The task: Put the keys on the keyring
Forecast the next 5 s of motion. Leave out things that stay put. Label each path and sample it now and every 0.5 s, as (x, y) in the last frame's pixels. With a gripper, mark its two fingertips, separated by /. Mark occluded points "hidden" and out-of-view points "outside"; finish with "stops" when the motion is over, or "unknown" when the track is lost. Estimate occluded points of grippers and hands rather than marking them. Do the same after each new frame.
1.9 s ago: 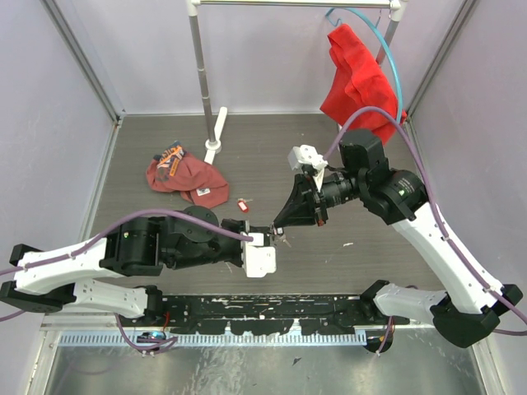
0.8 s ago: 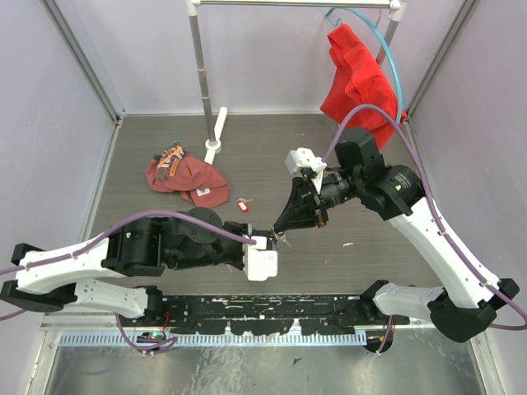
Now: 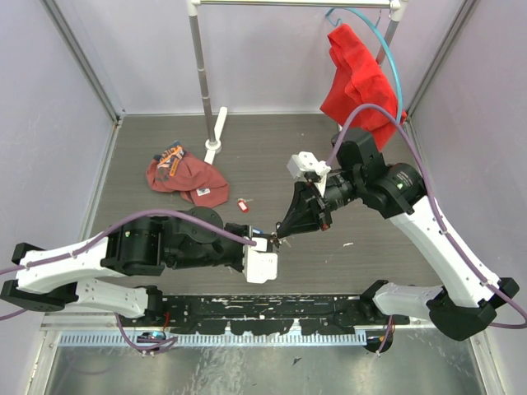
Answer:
large metal keyring with green tag: hidden hidden hidden hidden hidden hidden hidden (256, 211) (251, 199) (250, 198) (249, 195)
key with black tag: (278, 241) (278, 243) (278, 245) (280, 249) (281, 251) (283, 250) (286, 242) (287, 220) (282, 216) (273, 216) (273, 214)
robot's left gripper: (271, 238)/(271, 238) (273, 241)/(273, 241) (274, 244)/(274, 244) (276, 248)/(276, 248) (276, 249)/(276, 249) (277, 249)/(277, 249) (274, 240)/(274, 240) (271, 209)/(271, 209) (265, 195)/(265, 195) stops
robot's right gripper: (277, 235)/(277, 235) (278, 237)/(278, 237) (278, 241)/(278, 241) (281, 247)/(281, 247) (282, 249)/(282, 249) (283, 250)/(283, 250) (291, 237)/(291, 237) (292, 211)/(292, 211) (285, 210)/(285, 210) (274, 210)/(274, 210) (276, 204)/(276, 204)

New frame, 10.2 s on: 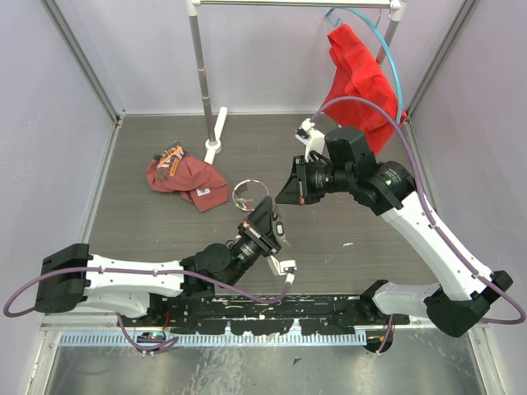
large metal keyring with green tag: (251, 196) (252, 195) (251, 193) (251, 191) hidden hidden hidden hidden hidden hidden (278, 207)
key with black tag: (276, 211) (280, 211) (285, 211) (289, 211) (292, 221) (295, 232) (297, 242) stops
robot's left gripper: (269, 198)/(269, 198) (271, 197)/(271, 197) (272, 195)/(272, 195) (272, 192)/(272, 192) (253, 188)/(253, 188) (261, 216)/(261, 216) (265, 222)/(265, 222) (269, 221)/(269, 221) (270, 219)/(270, 219) (271, 215)/(271, 219) (238, 189)/(256, 220)
robot's right gripper: (278, 199)/(278, 199) (278, 201)/(278, 201) (282, 206)/(282, 206) (289, 200)/(289, 200) (307, 240)/(310, 239) (299, 219)/(313, 215) (282, 204)/(288, 192) (277, 214)/(281, 205) (274, 222)/(277, 215) (273, 218)/(273, 218) (287, 197)/(287, 197)

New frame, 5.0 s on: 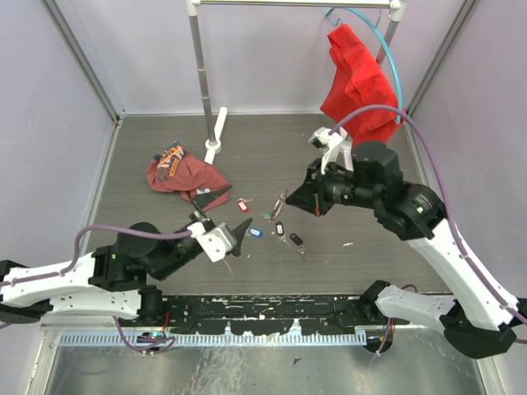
large metal keyring with green tag: (278, 207) (267, 239) (244, 245) (242, 245) (242, 245) (242, 245) (242, 245) (241, 244) (244, 227) (248, 201) (252, 184)
robot's left gripper: (232, 187)/(252, 217) (207, 173)/(234, 194) (196, 176)/(225, 191) (199, 183)/(226, 196) (195, 182)/(223, 194) (177, 178)/(207, 188) (175, 179)/(205, 189) (176, 179)/(206, 189) (182, 178)/(212, 191) (205, 167)/(231, 186) (223, 153)/(245, 178)
robot's right gripper: (286, 199)/(286, 199) (274, 231)/(274, 231) (261, 227)/(275, 220) (269, 249)/(276, 245) (251, 239)/(256, 234) (236, 243)/(241, 237) (237, 247)/(242, 241) (241, 244)/(241, 244) (242, 212)/(242, 212) (249, 185)/(249, 185) (259, 157)/(259, 157)

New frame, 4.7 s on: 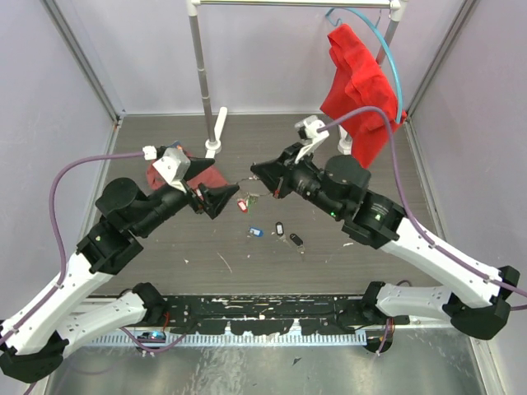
large metal keyring with green tag: (249, 189) (254, 180) (262, 189) (267, 191) (265, 190) (265, 188) (265, 184) (265, 180) (247, 177) (241, 178) (238, 179)
robot's left gripper: (215, 161)/(238, 184) (234, 151)/(255, 182) (254, 163)/(275, 199) (253, 156)/(273, 179) (275, 169)/(283, 178) (277, 171)/(278, 173) (276, 169)/(276, 169) (284, 171)/(284, 171) (265, 167)/(265, 167) (254, 168)/(254, 168) (251, 167)/(251, 167)
robot's right gripper: (254, 166)/(254, 166) (258, 158)/(258, 157) (266, 159)/(266, 159) (274, 166)/(274, 166) (277, 167)/(277, 167) (279, 168)/(279, 168) (288, 180)/(292, 159) (302, 143)/(309, 127) (309, 142)/(324, 139) (311, 199)/(324, 200) (298, 234)/(308, 233)

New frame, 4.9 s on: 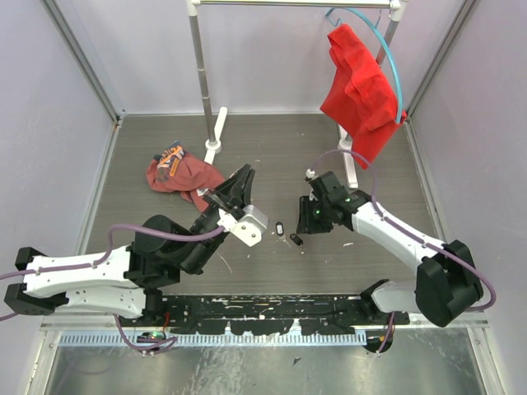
key with black tag: (297, 242) (297, 242) (297, 242) (296, 243) (296, 244) (298, 196) (298, 176) (276, 181) (263, 180) (259, 176) (256, 174)
robot's right gripper: (299, 232)/(309, 231) (296, 243)/(303, 242) (299, 245)/(304, 244) (301, 247)/(303, 247) (301, 245)/(301, 245) (302, 195)/(302, 195) (300, 170)/(300, 170) (282, 170)/(282, 170) (267, 173)/(267, 173) (263, 170)/(263, 170) (260, 166)/(260, 166)

